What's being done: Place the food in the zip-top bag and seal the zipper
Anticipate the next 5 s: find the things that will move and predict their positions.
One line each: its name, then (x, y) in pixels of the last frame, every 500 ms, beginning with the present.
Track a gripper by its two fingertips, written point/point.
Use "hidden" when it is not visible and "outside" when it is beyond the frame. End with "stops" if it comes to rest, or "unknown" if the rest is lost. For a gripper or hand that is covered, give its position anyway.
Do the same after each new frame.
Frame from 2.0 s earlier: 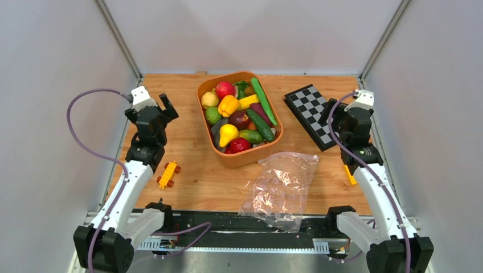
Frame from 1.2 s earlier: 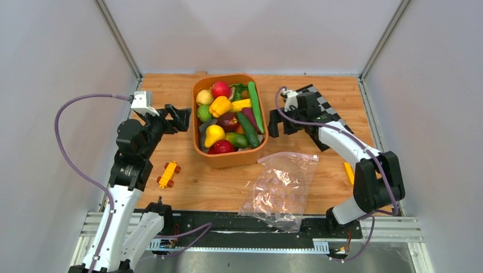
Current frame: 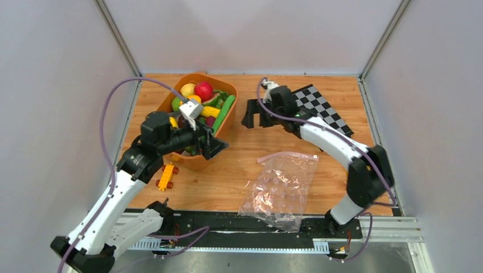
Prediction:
folded checkerboard: (318, 116) (318, 116) (319, 116) (328, 112) stops
clear zip-top bag: (280, 189) (280, 189) (280, 189) (280, 189) (280, 189) (279, 189) (276, 183) (278, 172) (276, 166) (277, 163) (275, 157)
robot's left gripper: (215, 131)/(229, 144) (239, 148)/(253, 162) (232, 149)/(249, 161) (228, 148)/(244, 160) (240, 145)/(255, 158) (243, 146)/(256, 160) (243, 146)/(257, 159) (240, 142)/(254, 156) (235, 139)/(247, 152) (237, 145)/(243, 152) (238, 148)/(241, 152)
robot's right gripper: (243, 122)/(261, 120) (294, 131)/(314, 138) (285, 116)/(303, 123) (294, 103)/(311, 109) (307, 144)/(322, 153) (304, 163)/(311, 169) (300, 157)/(300, 157) (293, 138)/(293, 138) (286, 131)/(287, 131) (283, 126)/(283, 125) (282, 124)/(282, 123)

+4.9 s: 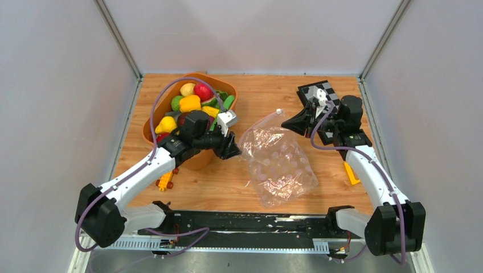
clear zip-top bag: (277, 161) (270, 142) (263, 123) (253, 120) (251, 125) (248, 130) (250, 134) (256, 133) (261, 135) (261, 134) (267, 136)
robot's left gripper: (237, 147)/(242, 152) (240, 151)/(240, 151) (235, 134)/(235, 134) (238, 134)/(238, 134) (240, 137)/(240, 137) (232, 144)/(232, 144) (228, 150)/(228, 150) (228, 151)/(228, 151) (231, 156)/(231, 156) (238, 154)/(238, 154) (245, 158)/(245, 158)
robot's right gripper: (282, 124)/(282, 123) (282, 122)/(283, 119) (297, 132)/(314, 134) (285, 148)/(293, 153) (272, 145)/(279, 151) (267, 147)/(273, 153) (270, 152)/(272, 153) (284, 141)/(284, 141) (293, 145)/(300, 146) (279, 125)/(290, 125) (248, 130)/(258, 128)

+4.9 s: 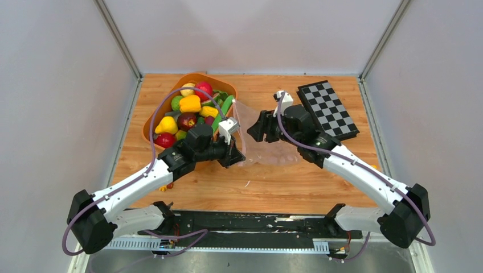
clear zip-top bag: (266, 136) (271, 139) (273, 141) (277, 143) (281, 145) (281, 144) (281, 141) stops
robot's left gripper: (245, 158)/(245, 158) (247, 158)/(247, 158) (246, 157)/(246, 157) (243, 150)/(250, 157) (242, 141)/(253, 146) (250, 144)/(256, 146) (248, 144)/(248, 144) (251, 137)/(251, 137) stops
robot's right gripper: (249, 130)/(260, 128) (241, 129)/(249, 128) (246, 127)/(249, 126) (252, 131)/(252, 131) (258, 138)/(259, 138) (259, 137)/(259, 137) (270, 132)/(270, 132) (278, 136)/(280, 135) (259, 141)/(268, 138) (259, 138)/(267, 135) (256, 136)/(264, 134)

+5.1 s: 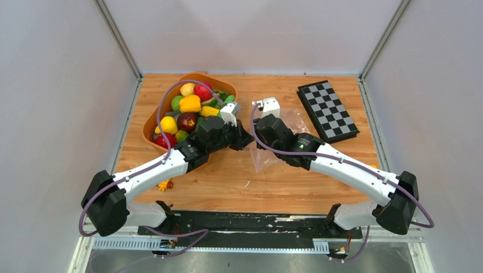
robot's left gripper: (254, 138)/(254, 138) (255, 137)/(255, 137) (244, 137)/(244, 137) (247, 134)/(247, 134) (241, 135)/(253, 139) (216, 114)/(236, 119) (192, 116)/(212, 116) (211, 119)/(220, 120) (207, 126)/(218, 128) (212, 132)/(216, 134) (211, 131)/(214, 132)
robot's right gripper: (258, 135)/(264, 133) (259, 136)/(263, 135) (270, 135)/(271, 134) (274, 141)/(275, 140) (273, 135)/(274, 135) (268, 133)/(269, 133) (268, 134)/(268, 134) (265, 137)/(265, 137) stops

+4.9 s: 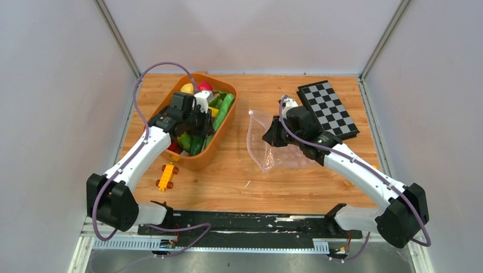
long light green cucumber: (220, 115) (219, 119) (218, 122) (218, 122) (218, 122) (218, 122) (219, 122) (219, 122) (217, 120) (219, 125) (229, 141)
robot's left gripper: (212, 132)/(215, 133) (211, 131)/(211, 131) (205, 131)/(215, 134) (208, 133)/(218, 136) (202, 124)/(214, 127) (206, 130)/(216, 133) (210, 133)/(219, 136) (216, 136)/(218, 136) (212, 132)/(214, 133) (211, 128)/(214, 129) (226, 156)/(229, 157)

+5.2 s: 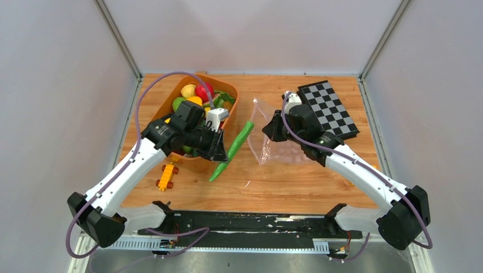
long light green cucumber: (233, 150) (239, 153) (246, 149) (266, 145) (280, 141) stops
dark green cucumber: (200, 138) (200, 138) (201, 138) (201, 138) (201, 138) (201, 138) (201, 138) (201, 138) (201, 134) (207, 131) (232, 141)
robot's left gripper: (225, 159)/(228, 160) (233, 160)/(236, 160) (240, 155)/(243, 156) (243, 146)/(252, 150) (212, 122)/(232, 129) (191, 124)/(211, 126) (192, 137)/(205, 138) (196, 144)/(203, 144) (197, 139)/(203, 139) (204, 131)/(210, 132) (231, 144)/(234, 147)
robot's right gripper: (264, 129)/(264, 129) (261, 131)/(261, 131) (255, 134)/(256, 134) (259, 135)/(259, 135) (269, 127)/(270, 127) (271, 128)/(271, 128) (270, 129)/(271, 129) (270, 130)/(270, 130) (270, 129)/(270, 129) (268, 130)/(269, 130) (264, 130)/(265, 130)

